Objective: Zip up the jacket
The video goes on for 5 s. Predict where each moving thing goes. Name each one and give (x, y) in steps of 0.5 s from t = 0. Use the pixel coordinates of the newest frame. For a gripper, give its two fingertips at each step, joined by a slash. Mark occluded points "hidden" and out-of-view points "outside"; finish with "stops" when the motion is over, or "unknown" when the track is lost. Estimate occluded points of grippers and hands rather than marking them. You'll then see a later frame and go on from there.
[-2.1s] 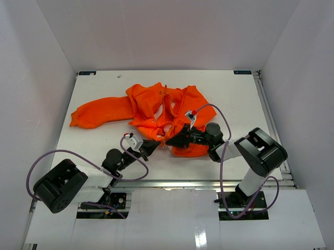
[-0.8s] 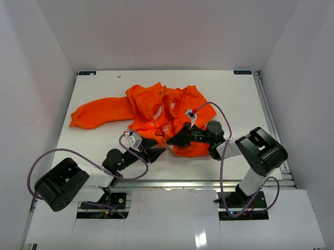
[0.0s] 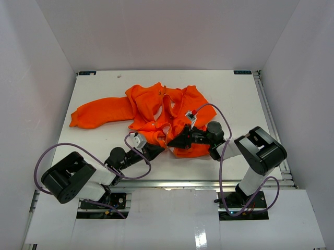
robot's left gripper: (165, 148)/(165, 148) (167, 145)/(167, 145) (168, 142)/(168, 142) (170, 142)/(170, 142) (171, 141)/(171, 141) (171, 143)/(171, 143) (171, 143)/(171, 143) (168, 146)/(168, 146) stops
robot's right gripper: (167, 143)/(167, 143) (168, 140)/(168, 140) (169, 137)/(169, 137) (171, 135)/(171, 135) (172, 135)/(172, 135) (172, 135)/(172, 135) (172, 135)/(172, 135) (175, 134)/(178, 131) (170, 142)/(175, 138) (168, 150)/(172, 146) (168, 148)/(170, 146)

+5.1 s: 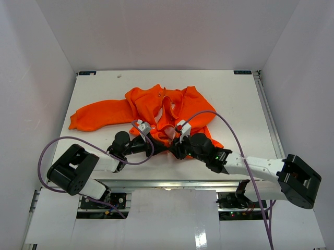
robot's right gripper: (168, 148)/(170, 146) (170, 146)/(170, 146) (170, 145)/(170, 145) (170, 143)/(170, 143) (169, 139)/(169, 139) (163, 128)/(164, 127) (169, 140)/(173, 132) (171, 155)/(173, 146) (170, 152)/(171, 146) (171, 147)/(171, 146) (170, 148)/(171, 143)

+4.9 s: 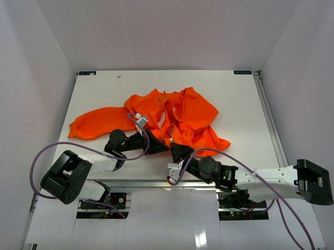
robot's left gripper: (169, 148)/(169, 148) (169, 149)/(169, 149) (169, 147)/(169, 147) (169, 148)/(169, 148) (169, 149)/(169, 149) (167, 151)/(167, 151) (166, 154)/(166, 154) (163, 157)/(163, 157) (162, 156)/(162, 156) stops
robot's right gripper: (170, 148)/(171, 144) (170, 148)/(171, 143) (171, 145)/(171, 145) (172, 141)/(172, 141) (172, 139)/(172, 139) (172, 127)/(172, 127) (165, 119)/(165, 119) (163, 111)/(163, 111) (163, 103)/(163, 103) (165, 97)/(165, 97) (176, 74)/(176, 74)

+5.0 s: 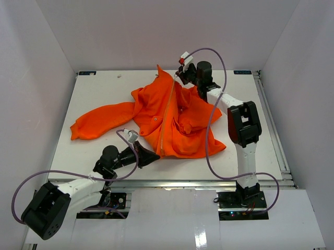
orange jacket: (157, 117) (157, 116) (160, 119) (160, 121) (160, 121) (160, 121) (160, 121) (160, 121) (160, 123) (160, 126) (161, 128)
robot's left gripper: (160, 157)/(160, 157) (159, 155)/(159, 155) (159, 160)/(159, 160) (147, 147)/(157, 151) (156, 112)/(170, 115) (160, 106)/(172, 112) (167, 116)/(167, 116) (162, 106)/(173, 112) (166, 97)/(176, 103) (164, 116)/(164, 116) (163, 116)/(163, 116)
robot's right gripper: (177, 72)/(177, 72) (179, 67)/(179, 67) (216, 49)/(216, 49) (213, 63)/(215, 62) (183, 89)/(184, 88) (183, 106)/(184, 106) (188, 84)/(192, 84) (186, 88)/(189, 88) (186, 92)/(190, 92) (187, 92)/(191, 92) (180, 92)/(184, 91)

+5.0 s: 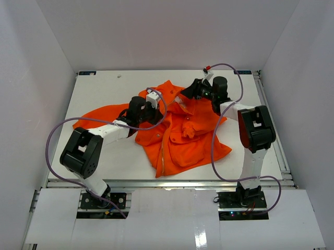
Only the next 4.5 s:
orange jacket: (161, 128) (161, 129) (161, 129) (161, 129) (161, 129) (161, 129) (161, 130) (159, 126) (157, 115) (156, 107)
robot's left gripper: (163, 116)/(163, 116) (163, 116)/(163, 116) (163, 117)/(163, 117) (163, 119)/(163, 119) (163, 117)/(163, 117) (162, 117)/(162, 117) (158, 121)/(158, 121) (156, 118)/(156, 118) (156, 81)/(158, 82) (143, 87)/(157, 92)
robot's right gripper: (180, 92)/(184, 91) (172, 97)/(176, 96) (171, 101)/(176, 101) (172, 101)/(172, 100) (178, 99)/(178, 99) (185, 89)/(185, 89) (201, 75)/(201, 75) (199, 85)/(199, 85) (186, 89)/(195, 88) (188, 101)/(201, 99)

